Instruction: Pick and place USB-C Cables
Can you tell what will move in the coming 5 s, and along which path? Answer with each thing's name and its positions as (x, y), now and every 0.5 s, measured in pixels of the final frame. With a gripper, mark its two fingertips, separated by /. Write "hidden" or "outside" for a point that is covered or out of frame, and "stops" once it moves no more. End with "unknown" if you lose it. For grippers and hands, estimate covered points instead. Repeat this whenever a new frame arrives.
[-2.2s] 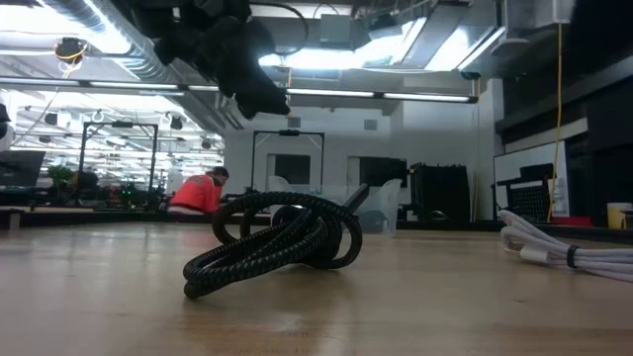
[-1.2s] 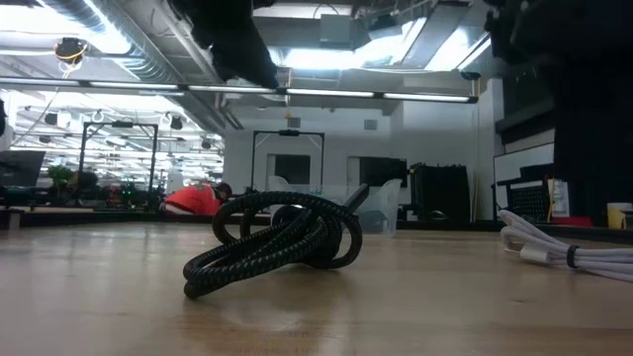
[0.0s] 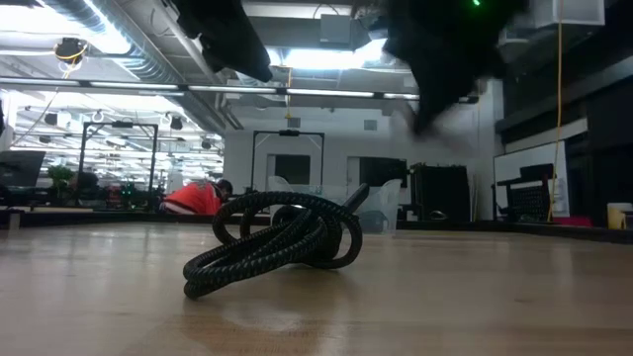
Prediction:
white bundled cable: (431, 127) (382, 87) (340, 141) (340, 185) (336, 203) stops
black braided cable: (279, 239) (279, 239) (279, 239) (279, 239) (279, 239) (279, 239) (272, 240) (243, 240) (234, 224) (238, 220) (239, 220)
robot's left gripper: (271, 79)/(269, 67) (276, 85)/(276, 81) (275, 95)/(277, 92) (274, 100)/(277, 98) (271, 103)/(274, 101) (324, 99)/(332, 85) (372, 145)/(379, 125) (271, 248)/(266, 231) (239, 220)/(236, 216) (252, 169)/(248, 167) (247, 199)/(241, 201)
robot's right gripper: (420, 139)/(422, 139) (394, 85)/(396, 84) (336, 155)/(336, 155) (331, 174)/(332, 176) (381, 144)/(385, 148) (514, 142)/(512, 142) outside outside outside (631, 213)/(630, 215) (608, 209)/(607, 212)

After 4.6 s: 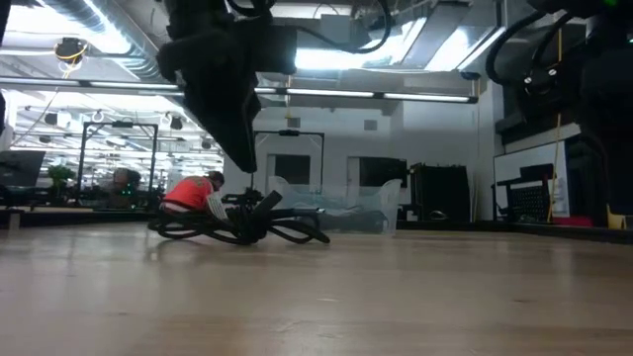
black braided cable: (239, 220) (239, 220) (243, 221) (304, 131) (330, 119) (341, 140) (344, 156) (349, 193) (342, 196) (335, 198) (332, 199)
robot's left gripper: (254, 171)/(249, 171) (247, 212)/(239, 217) (241, 258)/(235, 265) (332, 128)/(333, 128) (335, 130)/(338, 130) (349, 154)/(351, 154) (343, 157)/(345, 160) (341, 156)/(344, 160) (373, 151)/(379, 153) (362, 172)/(367, 178) (360, 150)/(365, 156)
robot's right gripper: (630, 212)/(627, 214) (609, 209)/(607, 212) (608, 209)/(606, 212) (601, 208)/(599, 211) (597, 207)/(595, 210) (584, 204)/(581, 207) (582, 203)/(580, 207) (581, 203)/(579, 206) (579, 202)/(577, 206) (586, 200)/(582, 204) (587, 199)/(584, 204)

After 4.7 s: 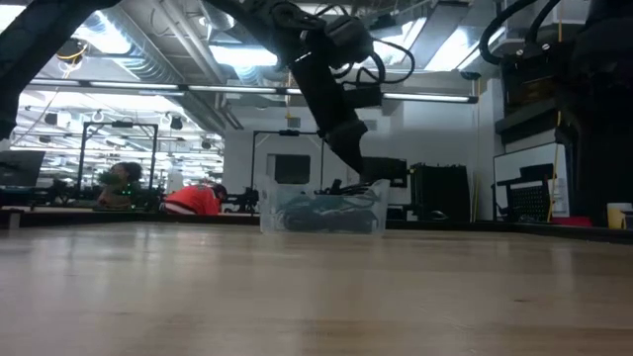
robot's left gripper: (357, 165)/(361, 171) (352, 121)/(356, 128) (258, 114)/(252, 122) (185, 86)/(180, 90) (151, 73)/(150, 76) (172, 60)/(175, 60) (186, 62)/(189, 56) (185, 75)/(186, 65) (172, 82)/(170, 71) (164, 86)/(161, 72) (161, 96)/(157, 82)
robot's right gripper: (587, 199)/(584, 204) (603, 201)/(597, 206) (543, 175)/(535, 180) (490, 89)/(468, 93) (440, 11)/(429, 20) outside (508, 3)/(497, 20) (526, 29)/(512, 45) (548, 25)/(530, 41) (552, 43)/(533, 57) (540, 86)/(524, 97)

